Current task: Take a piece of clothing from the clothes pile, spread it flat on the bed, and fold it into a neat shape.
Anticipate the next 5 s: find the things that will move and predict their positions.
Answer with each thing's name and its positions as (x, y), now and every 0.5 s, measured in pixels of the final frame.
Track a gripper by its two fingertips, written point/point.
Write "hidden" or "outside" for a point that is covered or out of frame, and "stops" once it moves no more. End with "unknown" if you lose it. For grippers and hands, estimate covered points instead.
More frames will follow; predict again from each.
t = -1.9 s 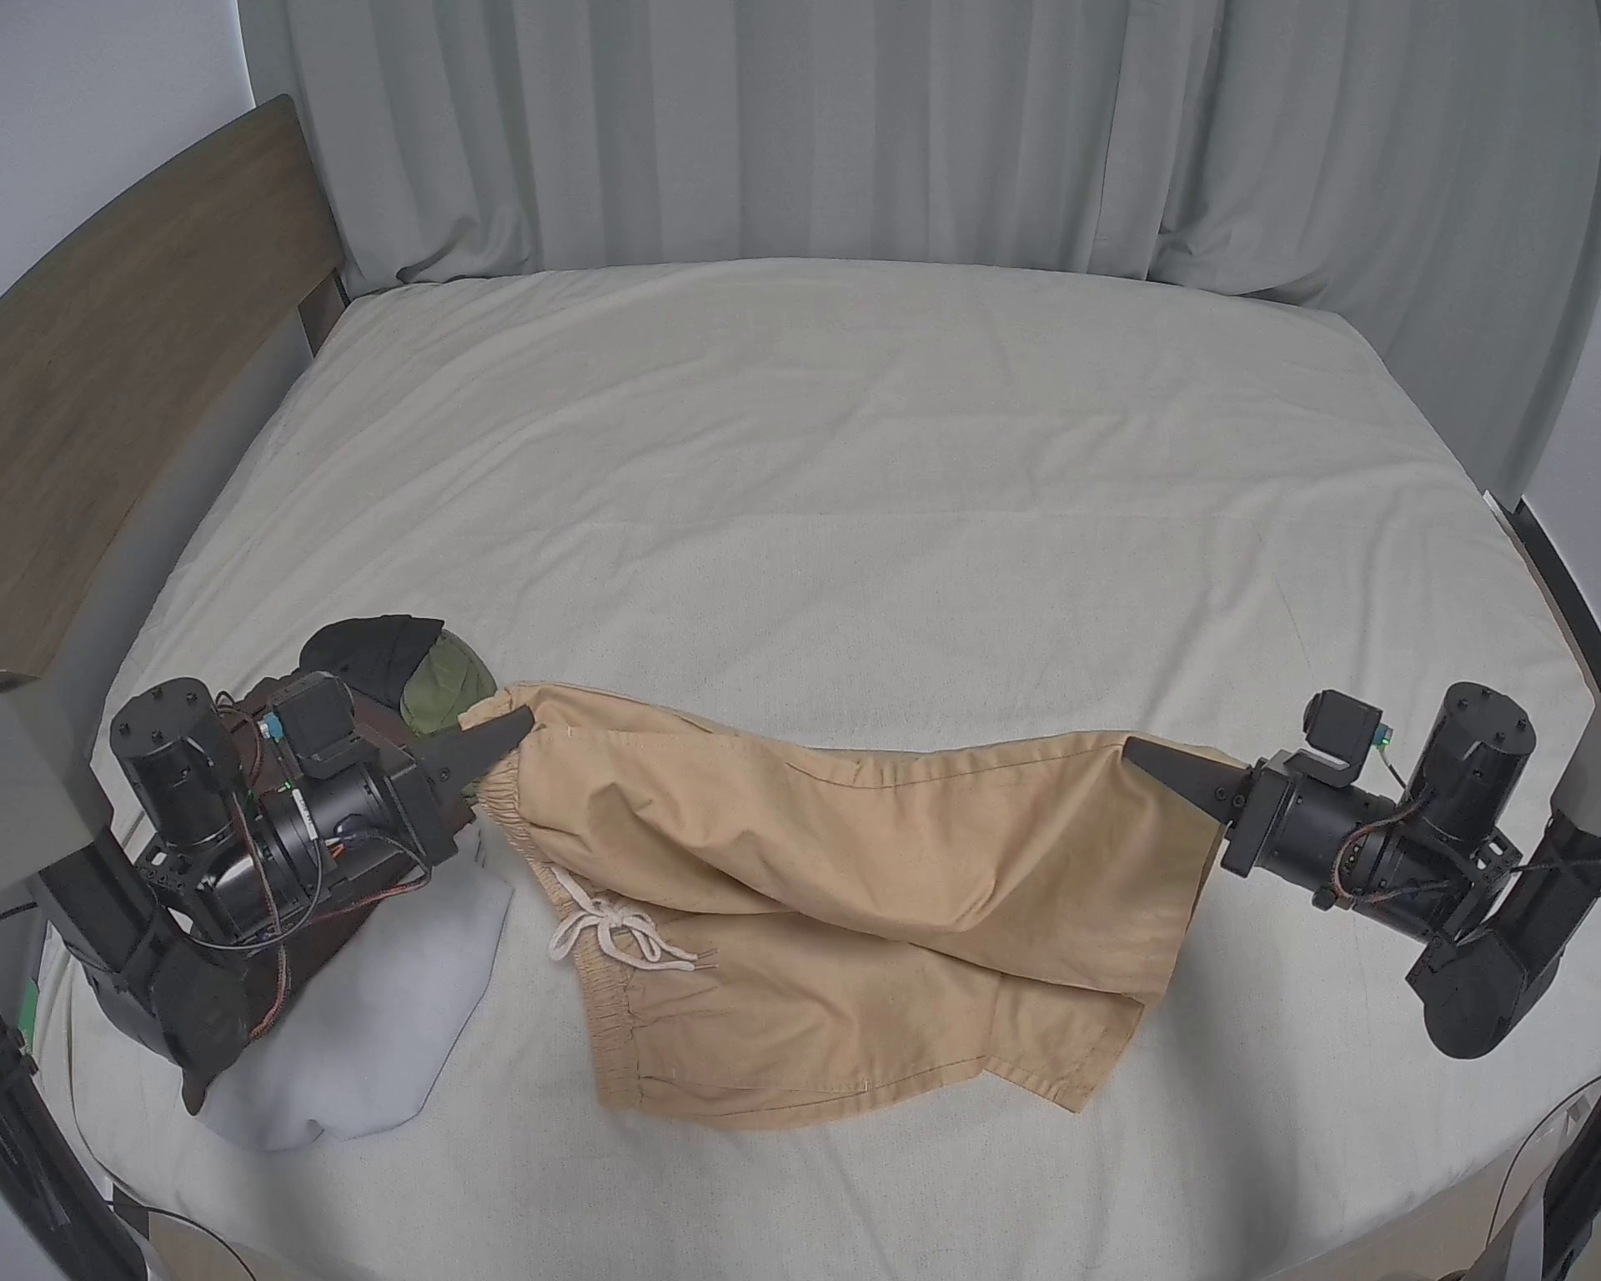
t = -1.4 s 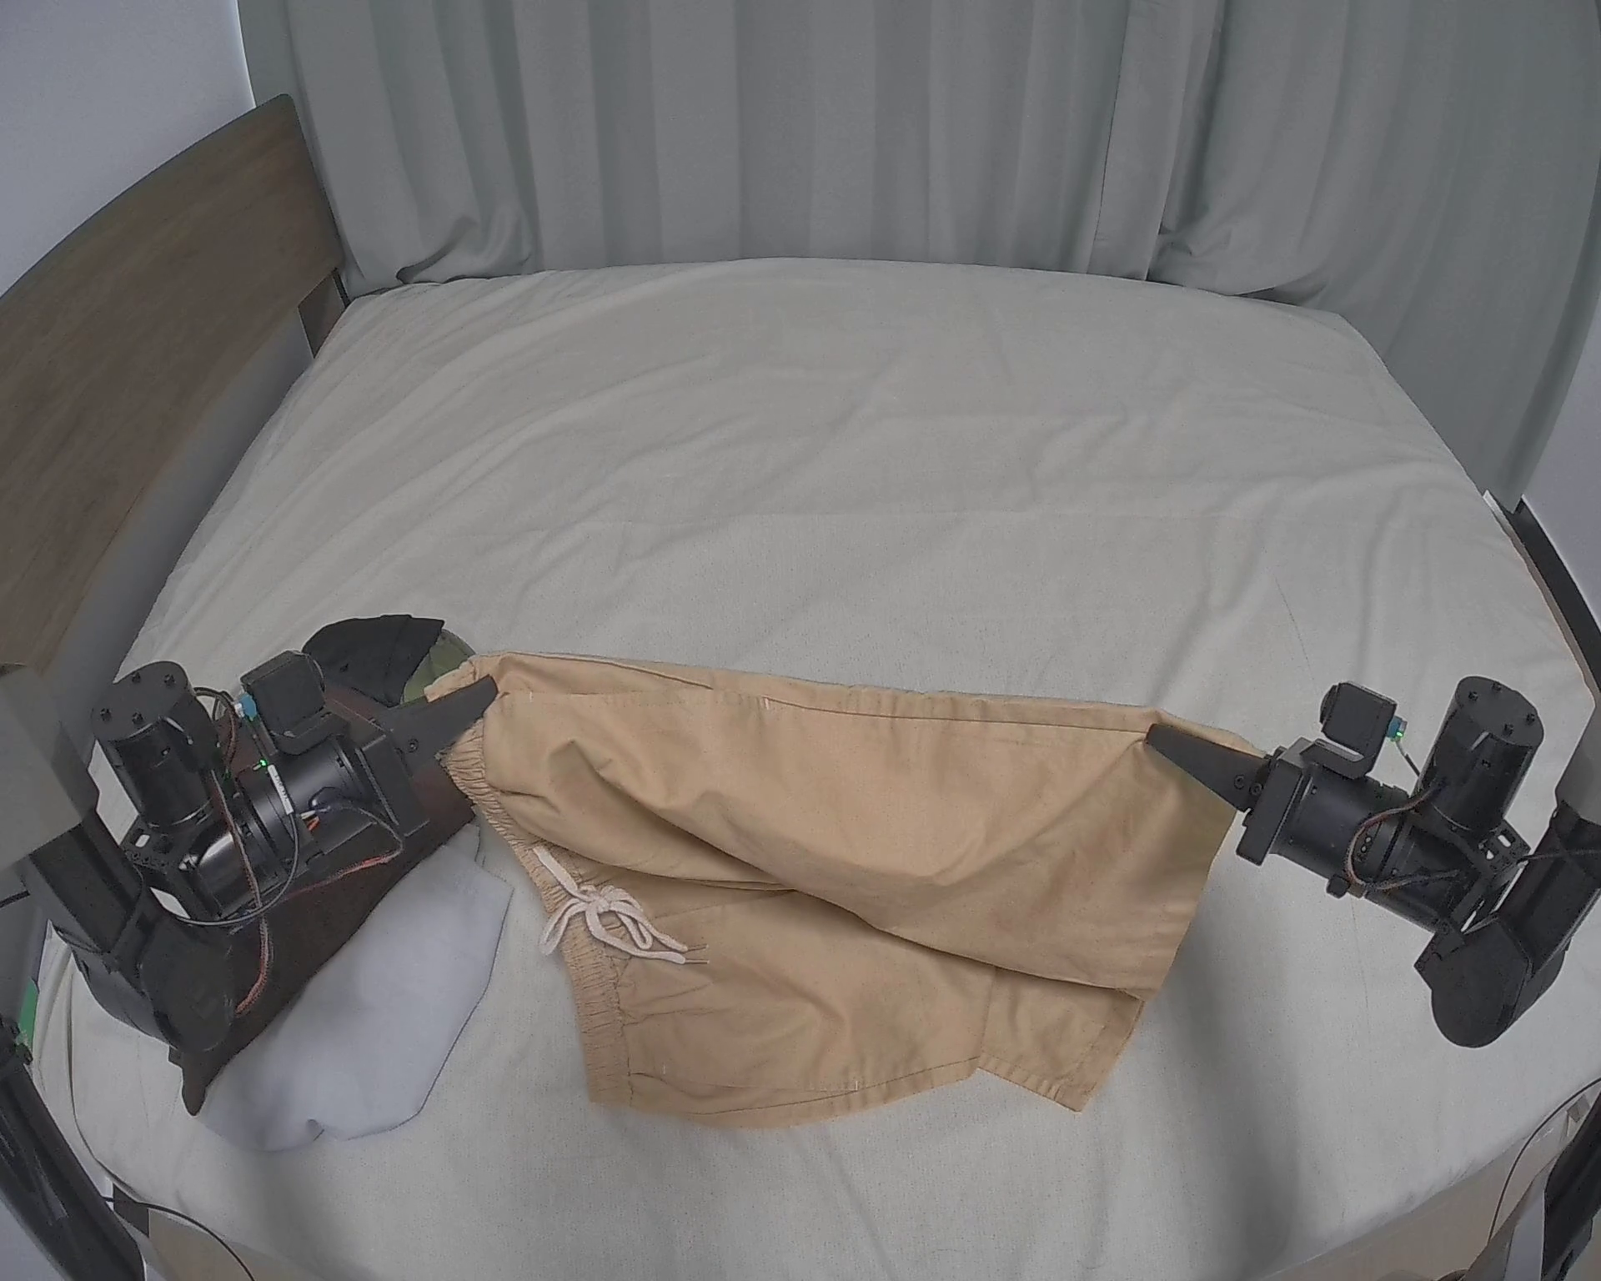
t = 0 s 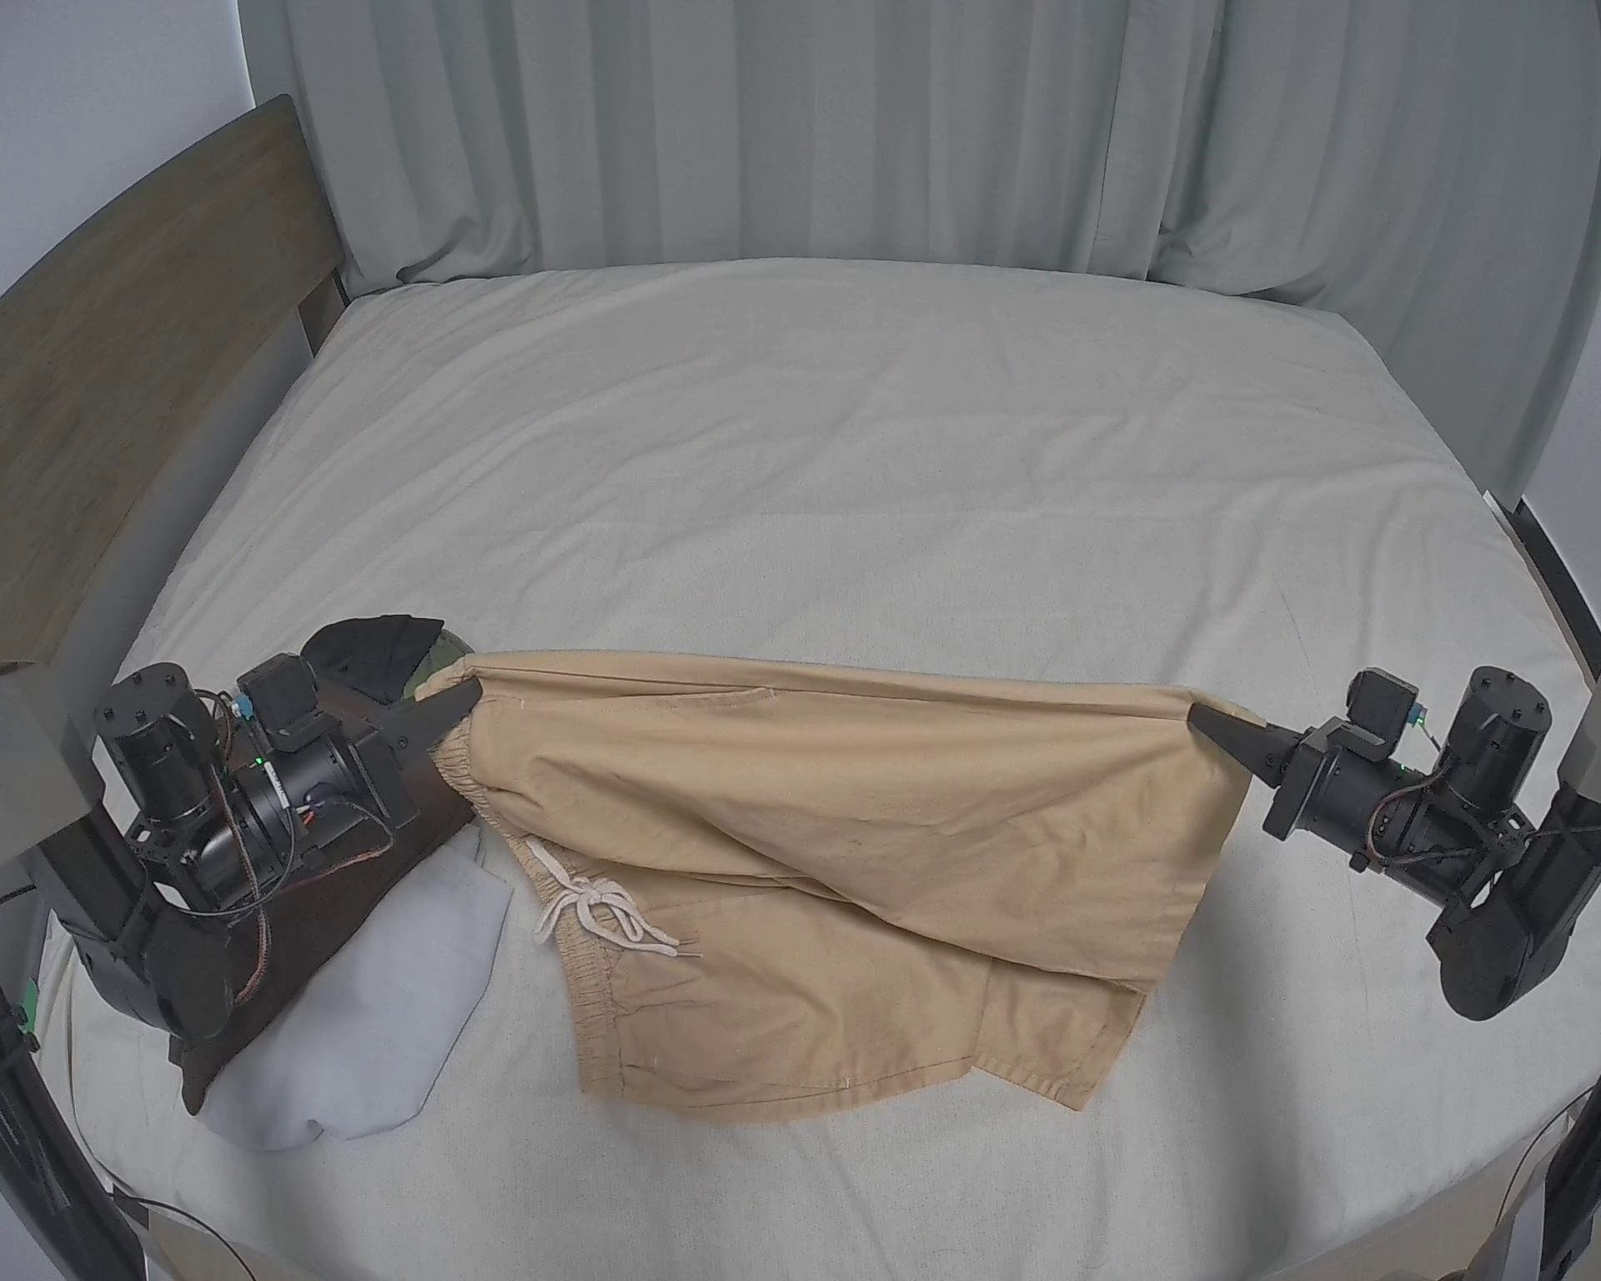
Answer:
tan drawstring shorts: (848, 863) (848, 863) (845, 857) (845, 846) (848, 833) (850, 820) (849, 810) (846, 805) (842, 801) (841, 803) (838, 819)
robot's left gripper: (467, 687)/(471, 688) (468, 688)/(472, 689) (486, 704)/(490, 705) (486, 680)/(490, 681) (493, 677)/(497, 677) (498, 663)/(502, 662) (506, 650)/(510, 649) (508, 644)/(511, 642) (511, 649)/(514, 647) (518, 651)/(521, 649) (504, 657)/(541, 633)
robot's right gripper: (1200, 706)/(1202, 706) (1195, 711)/(1197, 710) (1164, 682)/(1167, 680) (1150, 629)/(1153, 628) (1134, 594)/(1136, 593) (1122, 563)/(1124, 562) (1108, 533)/(1110, 533) (1091, 520)/(1093, 520) (1077, 508)/(1079, 508) (1070, 515)/(1073, 515) (1056, 520)/(1079, 519)

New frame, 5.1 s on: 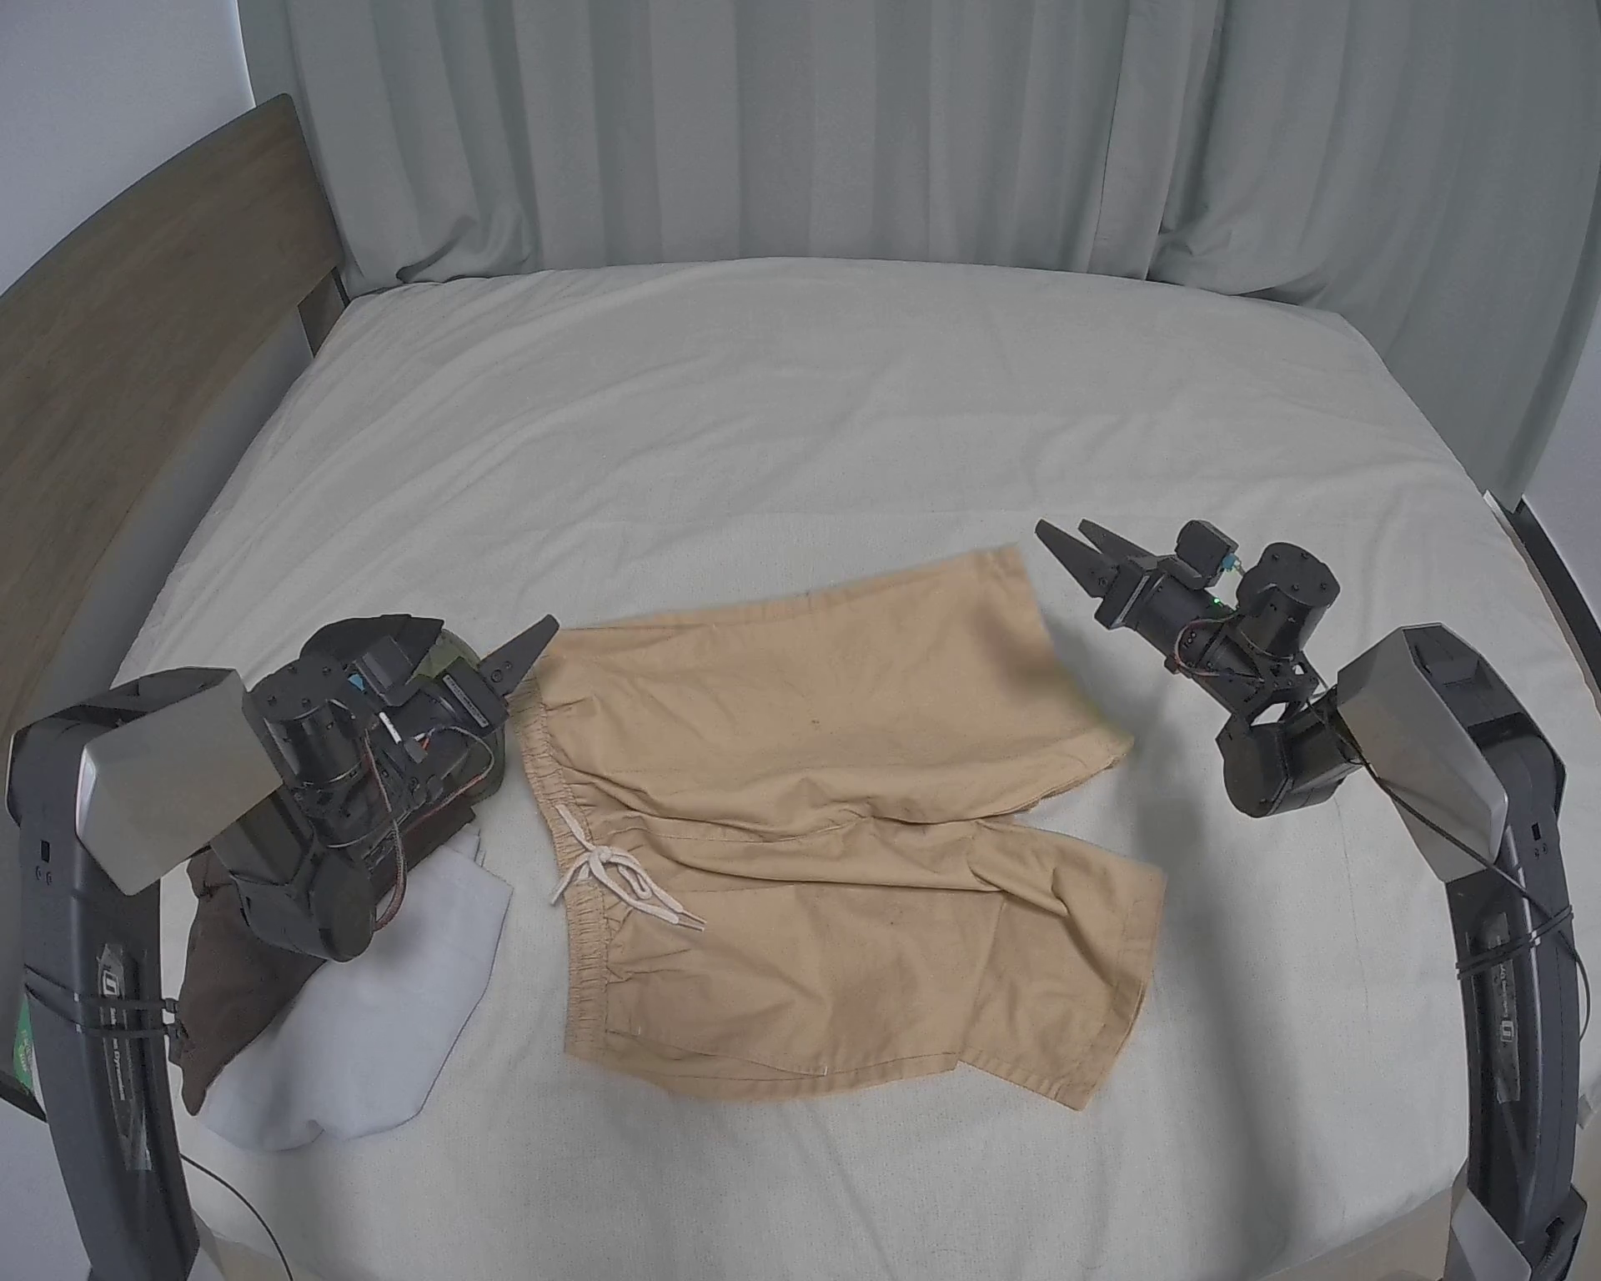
robot's left gripper: (503, 662)/(553, 628) (503, 698)/(559, 659) (491, 717)/(534, 716) (461, 762)/(515, 851) (483, 806)/(543, 918) (485, 824)/(544, 930) (476, 809)/(537, 918) (473, 799)/(534, 909) stops
robot's right gripper: (1045, 525)/(1087, 525) (1029, 608)/(1085, 609) (1067, 661)/(1125, 662) (1110, 712)/(1165, 704) (1120, 762)/(1175, 752) (1127, 797)/(1185, 798) (1122, 836)/(1182, 843) (1113, 877)/(1173, 887) (1090, 885)/(1147, 905) (1086, 834)/(1142, 860) (1091, 814)/(1148, 841)

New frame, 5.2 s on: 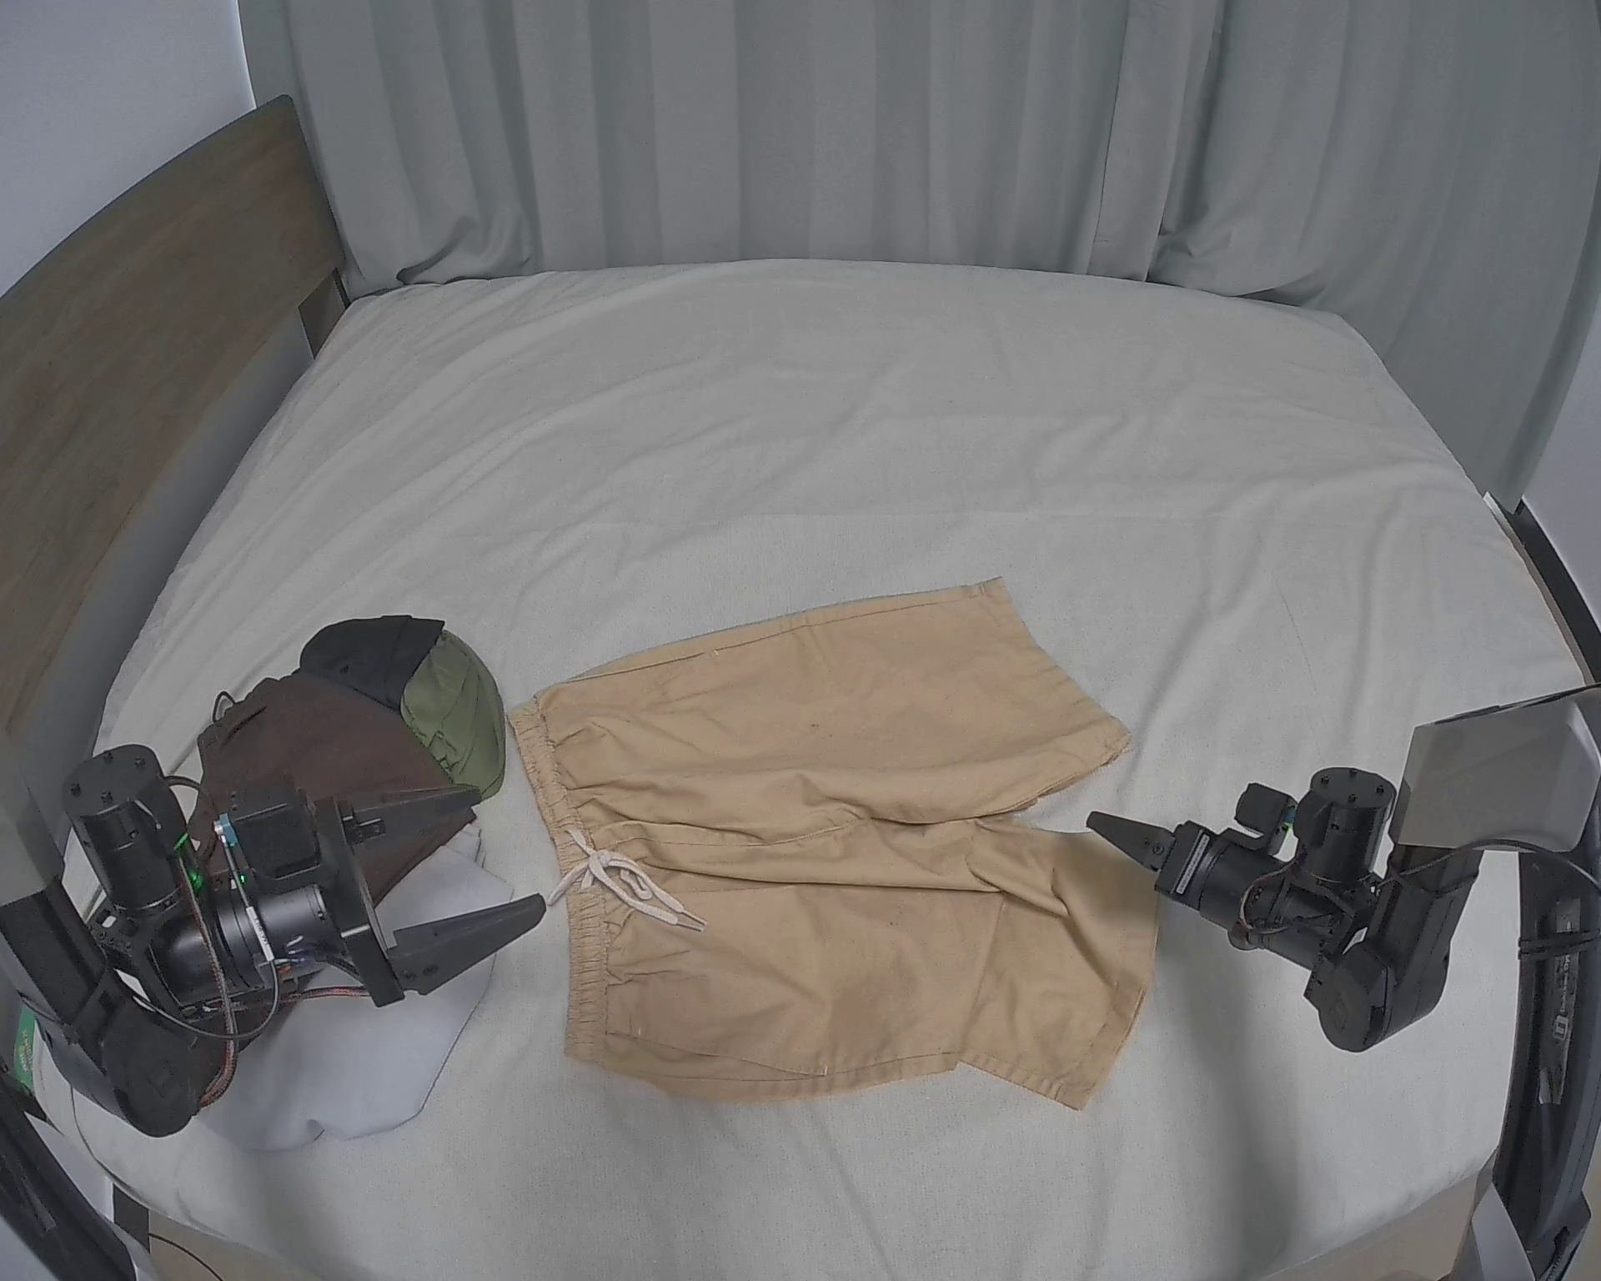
robot's left gripper: (477, 798)/(537, 904) (476, 797)/(536, 903) (476, 801)/(536, 905) (473, 800)/(534, 903) (475, 804)/(535, 906) (478, 851)/(536, 940) (483, 902)/(540, 975) (496, 947)/(551, 1005) (514, 988)/(569, 1022) (544, 1024)/(605, 1047) (570, 1027)/(635, 1048)
robot's right gripper: (1094, 814)/(1146, 839) (1125, 805)/(1128, 807) (1124, 794)/(1127, 795) (1134, 794)/(1137, 795) (1103, 794)/(1171, 801) (1090, 852)/(1156, 831) (1076, 865)/(1143, 837) (1066, 882)/(1134, 853) stops

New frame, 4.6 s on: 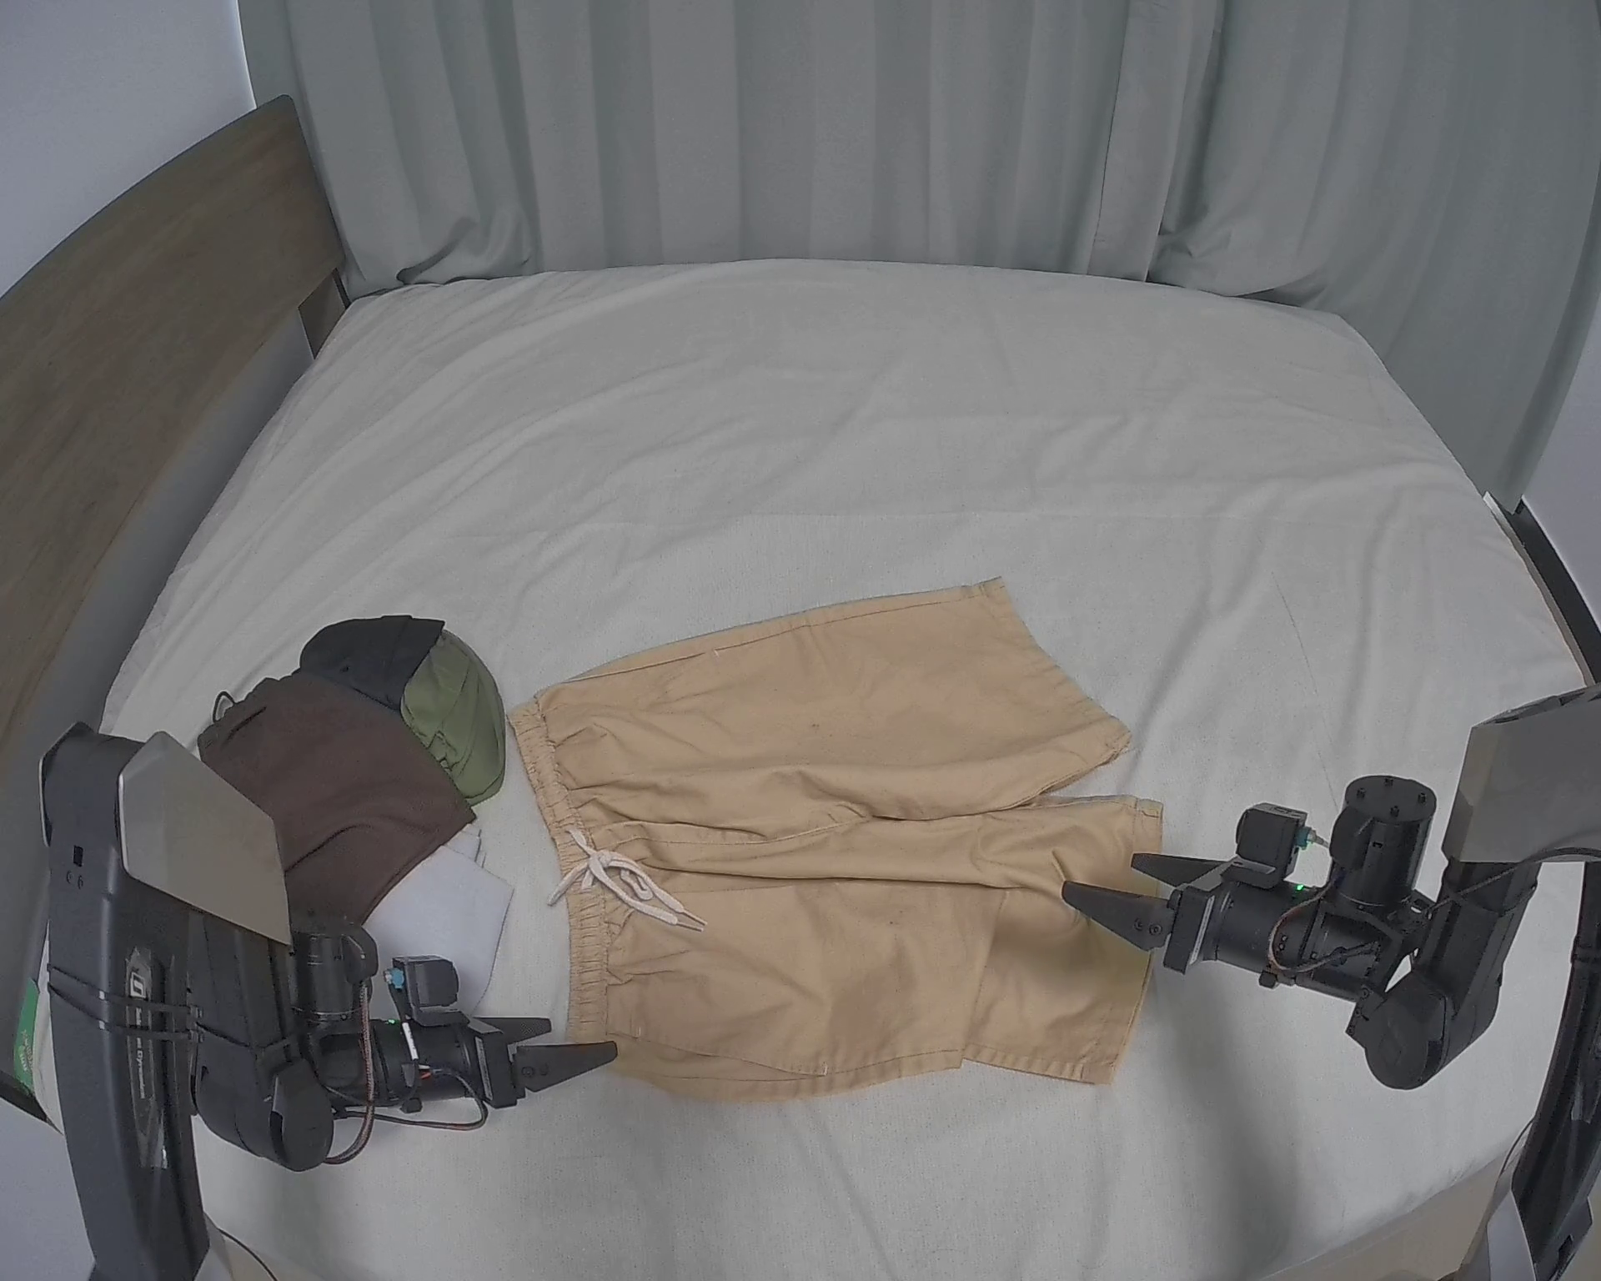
tan drawstring shorts: (836, 838) (836, 838) (836, 838) (836, 838) (836, 838) (836, 838) (836, 839) (838, 851) (841, 867) stops
robot's left gripper: (550, 1030)/(613, 1053) (574, 1027)/(640, 1047) (603, 1038)/(613, 1041) (605, 1040)/(610, 1041) (605, 1041)/(611, 1042) (605, 1042)/(611, 1043) (606, 1041)/(611, 1043) (583, 1041)/(588, 1044) (559, 1087)/(564, 1090) (549, 1069)/(585, 1090) (542, 1060)/(593, 1089)
robot's right gripper: (1068, 883)/(1136, 855) (1067, 885)/(1135, 857) (1067, 890)/(1135, 862) (1074, 1002)/(1141, 958) (1079, 1072)/(1149, 1030) (1052, 1062)/(1123, 1035) (1086, 1048)/(1090, 1047) (1105, 1065)/(1109, 1063) (1142, 1075)/(1145, 1074) (1105, 1100)/(1168, 1065) (1099, 1103)/(1165, 1067)

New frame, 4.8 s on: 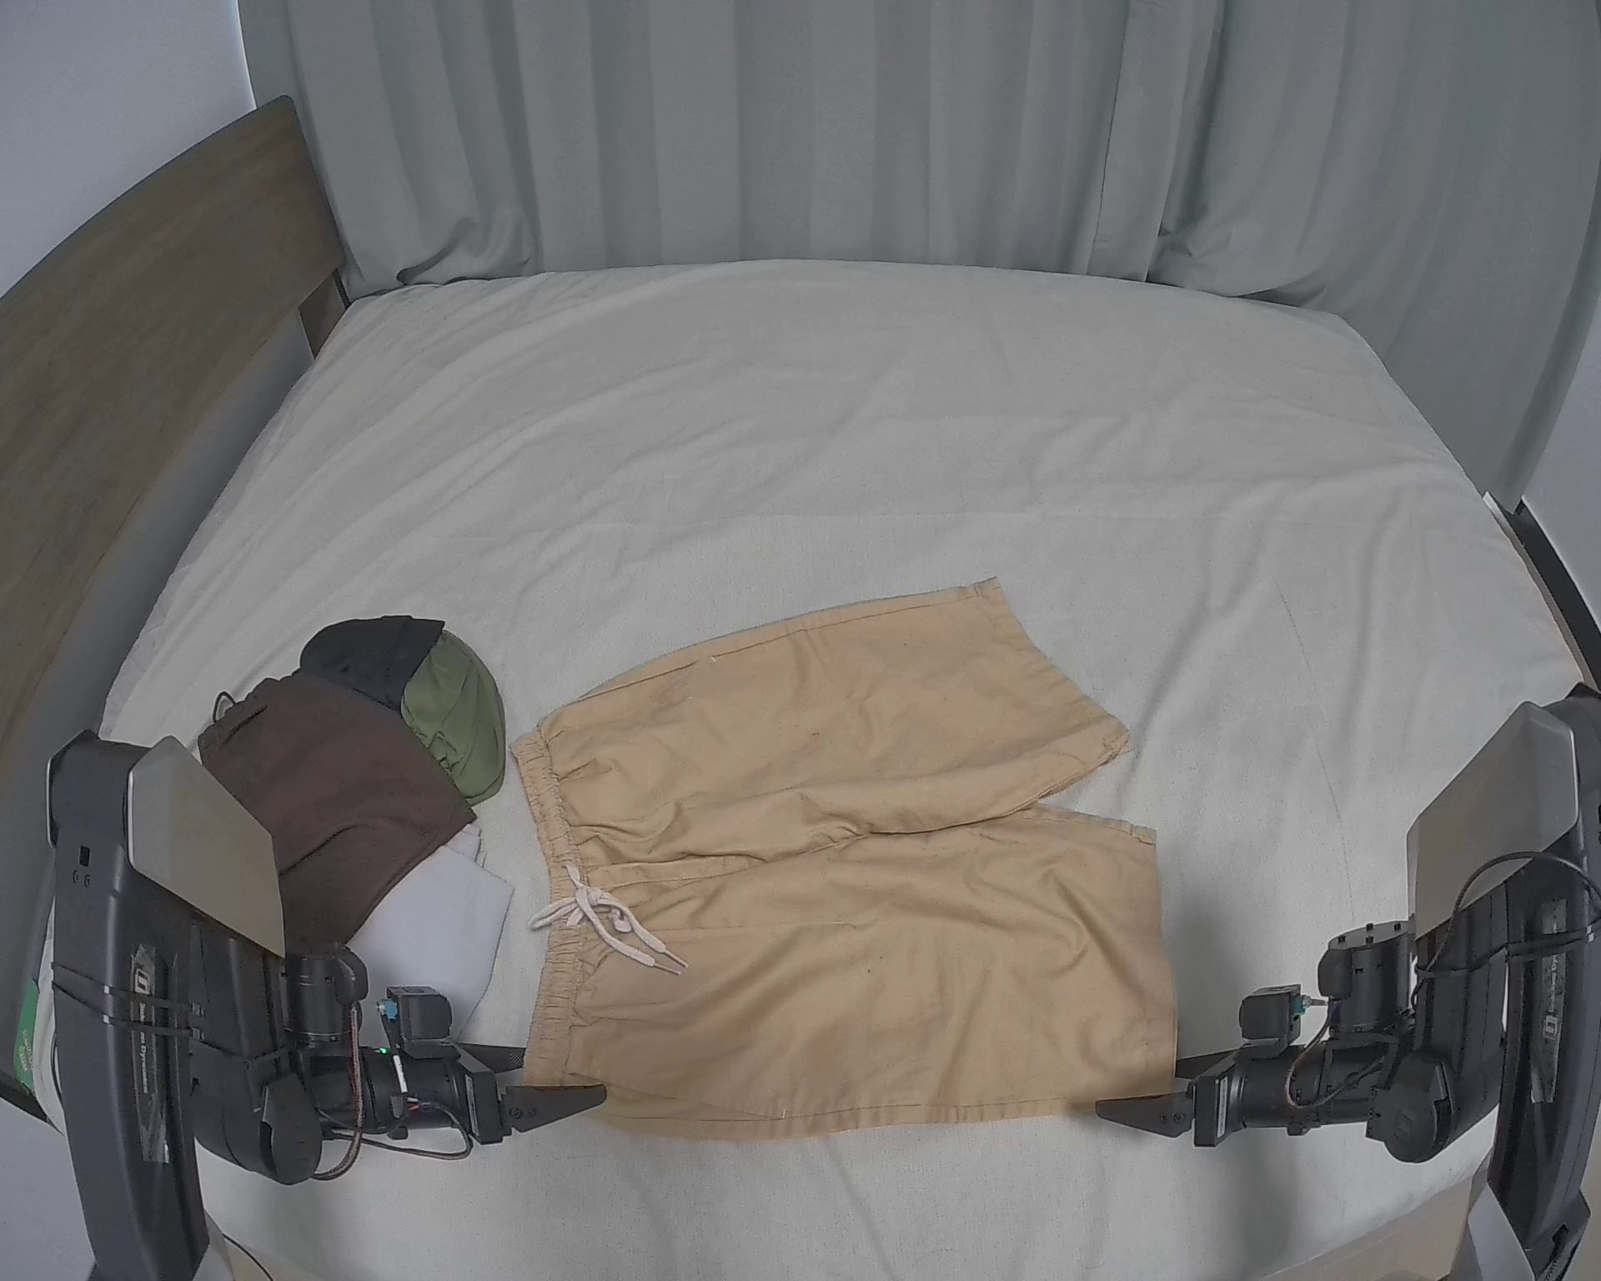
tan drawstring shorts: (841, 873) (841, 873) (841, 873) (840, 877) (838, 894) (836, 895) (834, 886) (830, 873) (825, 859) (823, 848) (823, 839)
robot's left gripper: (539, 1059)/(600, 1095) (566, 1079)/(570, 1082) (568, 1080)/(573, 1083) (566, 1084)/(571, 1086) (551, 1127)/(555, 1131) (554, 1121)/(558, 1124) (557, 1054)/(562, 1057) (556, 1027)/(561, 1029) (552, 1002)/(557, 1004) (549, 981)/(554, 982) (545, 958)/(550, 959)
robot's right gripper: (1100, 1103)/(1166, 1067) (1099, 1103)/(1165, 1067) (1097, 1103)/(1159, 1068) (1131, 1099)/(1134, 1097) (1135, 1115)/(1138, 1112) (1135, 1102)/(1138, 1099) (1132, 1032)/(1135, 1029) (1131, 985)/(1134, 982) (1135, 943)/(1138, 941) (1138, 919)/(1141, 918) (1141, 892)/(1144, 891)

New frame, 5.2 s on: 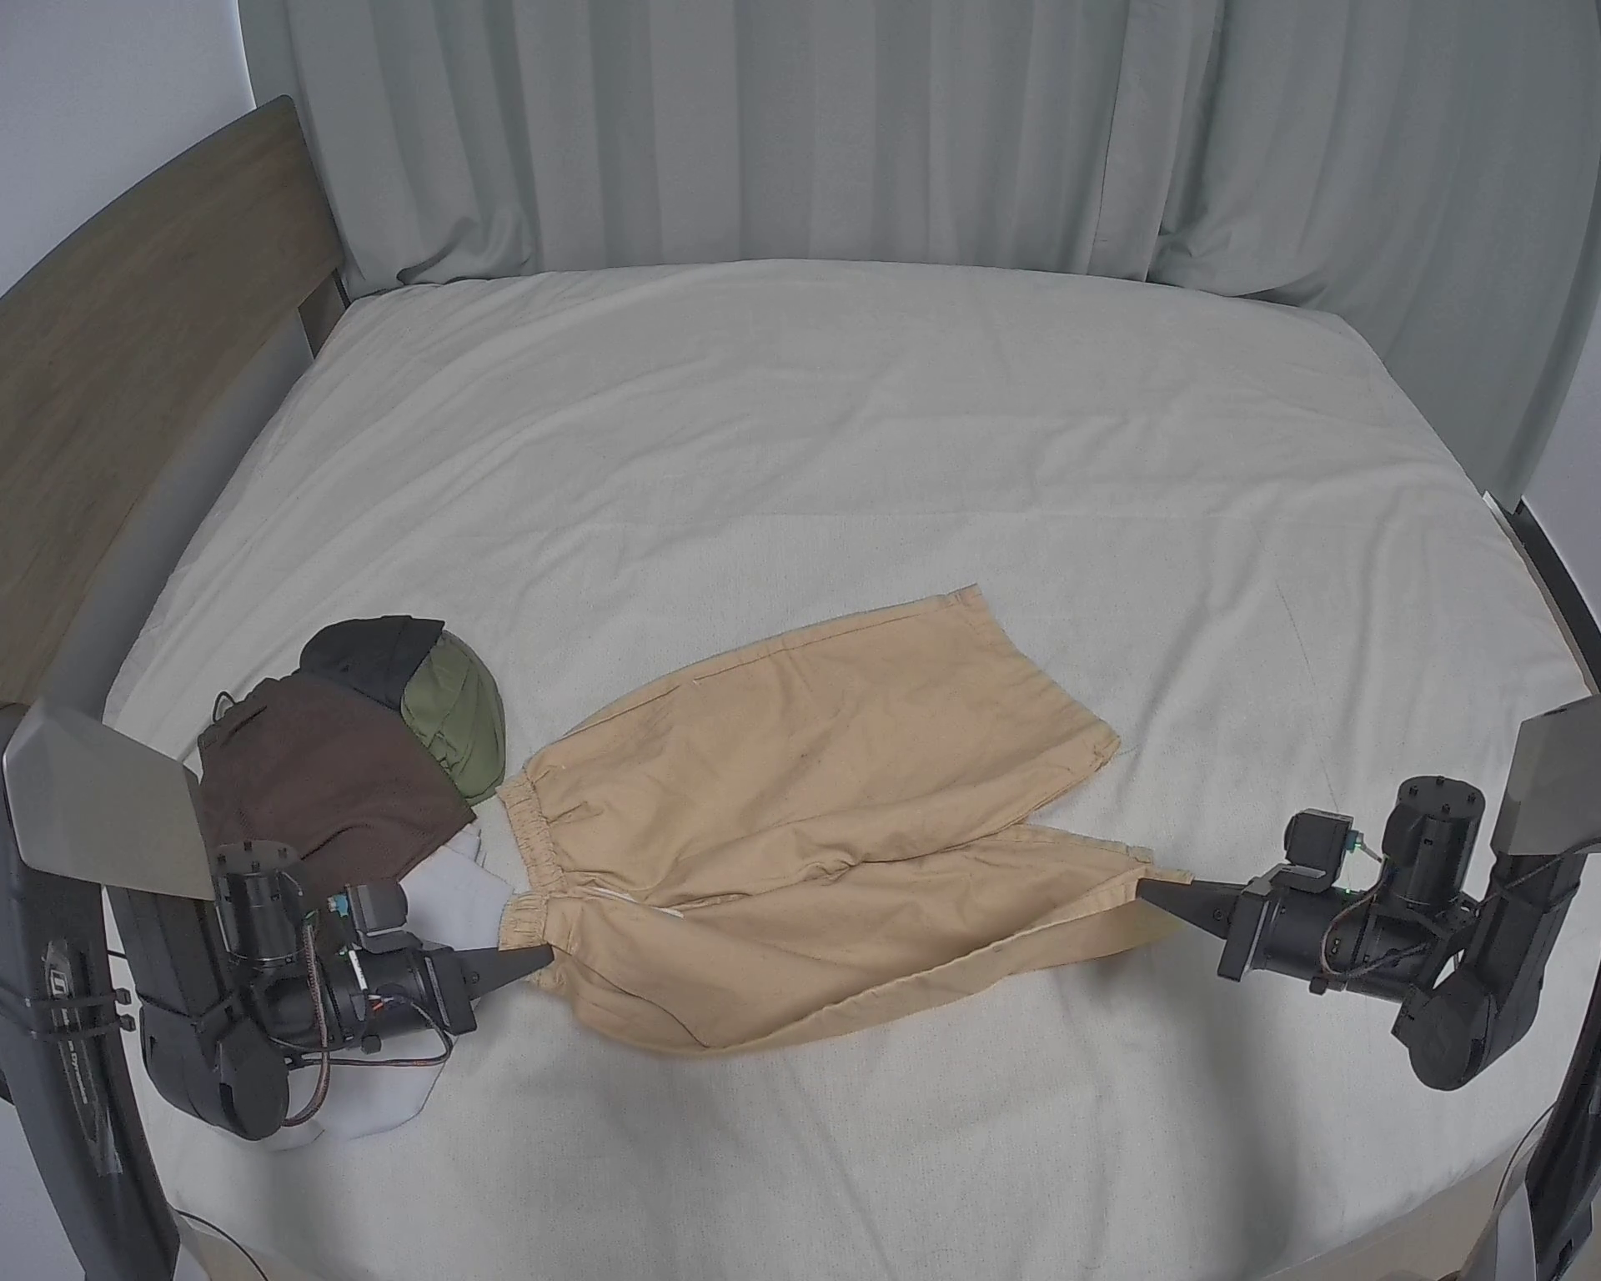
tan drawstring shorts: (823, 836) (823, 828) (823, 823) (827, 814) (833, 799) (837, 782) (835, 771) (831, 763) (826, 755) stops
robot's left gripper: (545, 954)/(549, 955) (541, 943)/(546, 944) (540, 939)/(545, 940) (539, 935)/(544, 936) (532, 908)/(537, 908) (525, 886)/(530, 886) (519, 870)/(524, 869) (511, 855)/(516, 854) (505, 828)/(510, 826) (512, 823)/(517, 821) (513, 818)/(518, 815)
robot's right gripper: (1142, 882)/(1146, 880) (1147, 861)/(1150, 860) (1145, 852)/(1148, 850) (1133, 809)/(1137, 808) (1125, 735)/(1128, 734) (1123, 671)/(1127, 670) (1112, 613)/(1116, 613) (1079, 572)/(1083, 571) (1060, 549)/(1064, 548) (1053, 541)/(1057, 540) (1031, 530)/(1035, 530)

